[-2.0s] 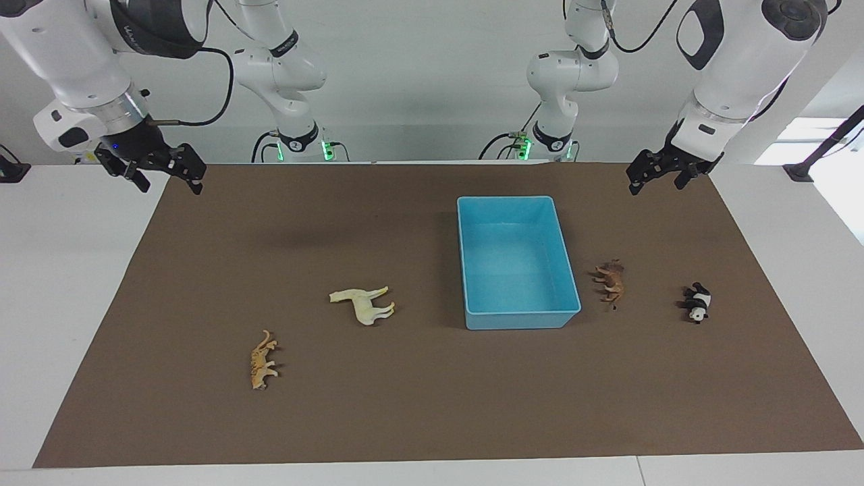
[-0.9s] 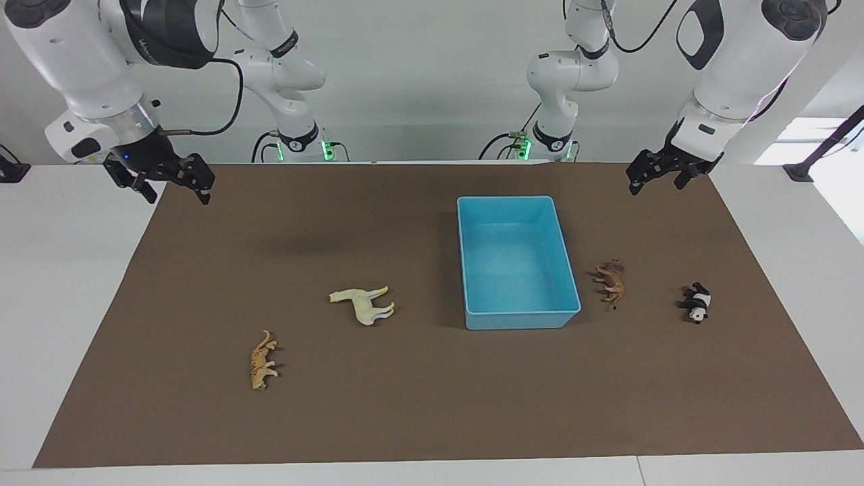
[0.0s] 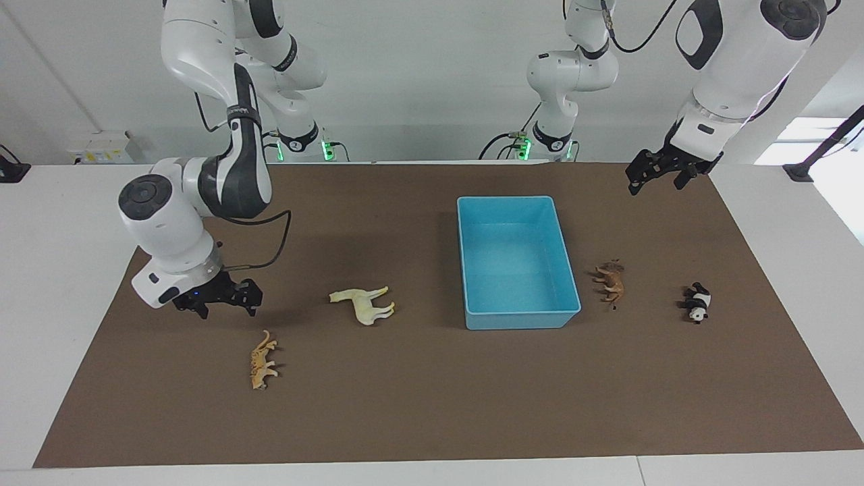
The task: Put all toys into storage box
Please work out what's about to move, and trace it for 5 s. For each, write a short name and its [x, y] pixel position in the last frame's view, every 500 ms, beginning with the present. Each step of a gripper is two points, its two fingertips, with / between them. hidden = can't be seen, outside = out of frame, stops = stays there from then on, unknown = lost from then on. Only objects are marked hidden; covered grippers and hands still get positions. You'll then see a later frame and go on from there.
orange toy tiger: [262, 362] [262, 362] [262, 362] [262, 362] [262, 362] [262, 364] [263, 371] [263, 372] [294, 338] [431, 267] [529, 250]
brown toy lion: [612, 282] [612, 282] [612, 282] [612, 282] [613, 283] [626, 285] [610, 264] [553, 262] [541, 265] [532, 270] [532, 270]
robot's left gripper: [636, 191]/[678, 185] [640, 218]/[682, 211] [629, 266]/[665, 258] [603, 278]/[637, 272] [594, 284]/[626, 279] [606, 285]/[629, 281] [601, 264]/[626, 257] [528, 262]/[551, 254] [576, 259]/[614, 250] [697, 285]/[740, 283] [689, 311]/[731, 311]
robot's right gripper: [205, 314]/[249, 312] [226, 339]/[268, 334] [227, 350]/[270, 345] [243, 359]/[285, 353] [244, 365]/[286, 358] [250, 368]/[282, 363] [257, 370]/[272, 368] [256, 368]/[271, 366] [298, 318]/[314, 316] [466, 244]/[481, 242] [521, 248]/[536, 245]

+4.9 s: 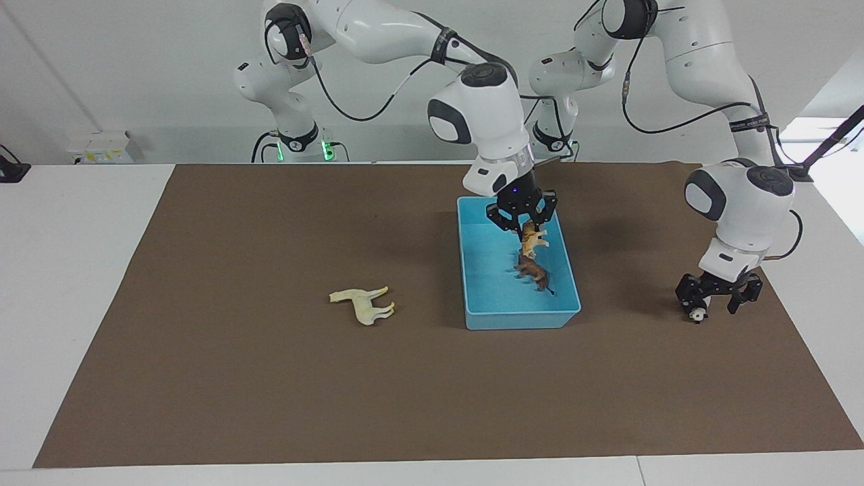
orange toy tiger: [532, 239] [520, 275] [491, 293] stops
cream toy horse: [363, 304] [363, 304] [363, 304] [363, 304] [363, 304] [363, 305] [362, 309] [379, 295] [457, 270] [525, 261] [528, 264]
toy panda: [698, 302] [698, 302] [697, 302] [660, 277] [602, 261] [519, 265] [508, 270] stops
robot's left gripper: [693, 308]/[735, 307] [688, 312]/[727, 311] [692, 316]/[709, 315] [696, 312]/[713, 310] [585, 270]/[601, 263] [535, 266]/[562, 252] [599, 214]/[640, 203] [604, 195]/[646, 187] [620, 198]/[662, 193] stops
robot's right gripper: [523, 238]/[537, 235] [505, 240]/[542, 236] [423, 262]/[467, 260] [332, 312]/[375, 307] [337, 317]/[376, 310] [339, 317]/[377, 307] [350, 320]/[369, 315] [361, 304]/[382, 299] [494, 265]/[517, 260] [497, 256]/[533, 254] [400, 255]/[448, 255]

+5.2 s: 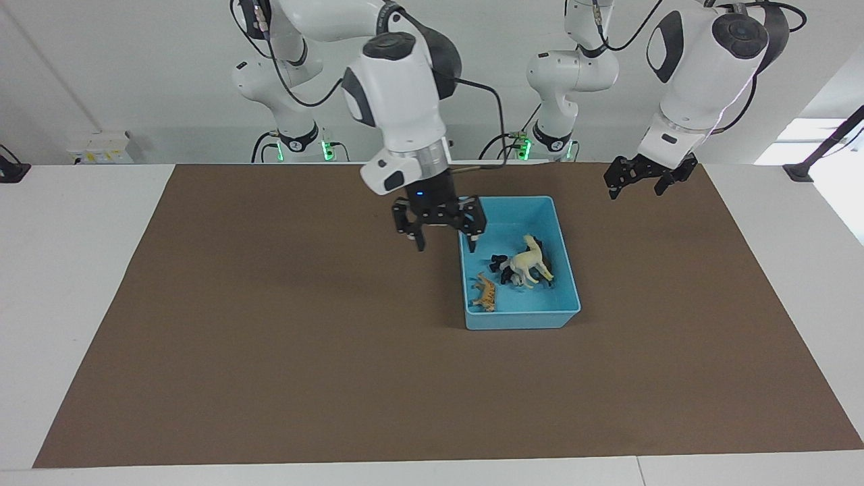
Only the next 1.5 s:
robot's right gripper: [316, 285]/[367, 283] [208, 293]/[257, 291] [159, 221]/[207, 219] [152, 195]/[200, 193]

